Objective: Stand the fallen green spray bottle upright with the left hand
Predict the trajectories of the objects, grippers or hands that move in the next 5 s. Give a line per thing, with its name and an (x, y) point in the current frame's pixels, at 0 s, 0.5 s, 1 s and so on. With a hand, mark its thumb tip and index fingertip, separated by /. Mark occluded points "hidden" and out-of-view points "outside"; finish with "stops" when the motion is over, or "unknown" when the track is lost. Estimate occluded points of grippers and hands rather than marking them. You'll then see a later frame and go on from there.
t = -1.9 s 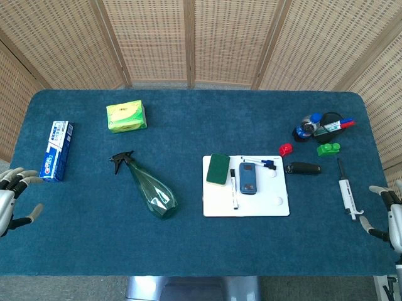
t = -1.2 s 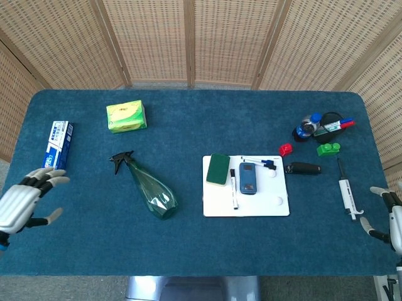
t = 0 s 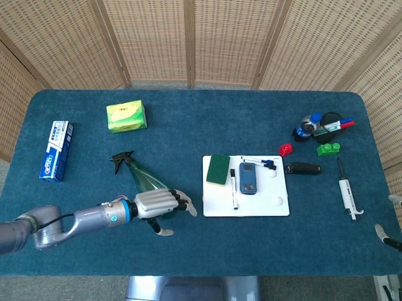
green spray bottle: (150, 188) (150, 188) (151, 180) (156, 177) (156, 177) (156, 174) stops
left robot hand: (173, 233)/(195, 215) (170, 240)/(192, 224) (154, 247)/(176, 231) (141, 254)/(163, 238) (147, 252)/(170, 236) (142, 240)/(162, 224) (127, 227)/(144, 209) (119, 225)/(135, 207) (120, 204)/(134, 184) (123, 173)/(126, 152) (149, 169)/(144, 150)
right robot hand: (376, 224)/(389, 197) (377, 226)/(389, 198) (374, 224)/(386, 197) (371, 223)/(383, 195) (374, 226)/(385, 198) (375, 228)/(386, 201) (375, 230)/(387, 203) (373, 230)/(385, 202) (371, 228)/(382, 201) stops

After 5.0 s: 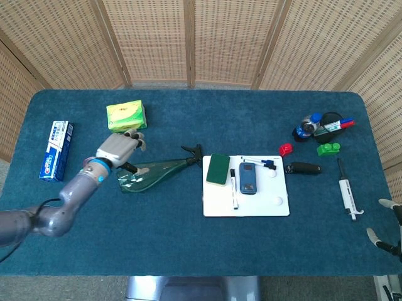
green spray bottle: (155, 172) (155, 172) (155, 172) (155, 172) (151, 174) (144, 176) (144, 170) (143, 161) (131, 155) (125, 162) (127, 172)
left robot hand: (149, 169)/(144, 150) (170, 174)/(167, 151) (179, 174)/(177, 149) (187, 177)/(185, 154) (183, 180)/(185, 157) (176, 176)/(183, 159) (177, 165)/(182, 148) (165, 151)/(166, 128) (139, 143)/(137, 123) (127, 155)/(125, 136) (129, 169)/(128, 139)
right robot hand: (368, 228)/(379, 201) (372, 231)/(385, 203) (379, 233)/(392, 205) (384, 235)/(401, 208) (386, 235)/(401, 208) (386, 233)/(401, 206) (385, 231)/(401, 204) (377, 228)/(391, 200) (368, 224)/(382, 196) (365, 222)/(378, 194) (364, 222)/(378, 194)

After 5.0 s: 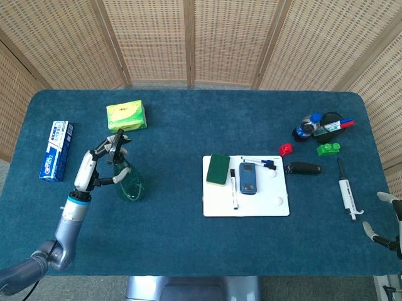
green spray bottle: (127, 172) (127, 179) (124, 181) (122, 182) (120, 179) (117, 177) (121, 176) stops
left robot hand: (129, 169)/(128, 139) (127, 176)/(126, 147) (121, 178)/(120, 143) (111, 182)/(106, 139) (106, 183)/(105, 142) (102, 183)/(102, 142) (103, 183)/(104, 144) (93, 185)/(96, 150) (70, 187)/(74, 154) (40, 193)/(39, 165) (22, 207)/(15, 182)
right robot hand: (364, 222)/(378, 194) (364, 222)/(378, 194) (364, 222)/(378, 194) (363, 221)/(376, 193) (363, 221)/(376, 193) (361, 220)/(375, 192) (362, 221)/(375, 192) (362, 220)/(375, 192) (362, 219)/(374, 190) (365, 217)/(375, 186) (369, 216)/(378, 186)

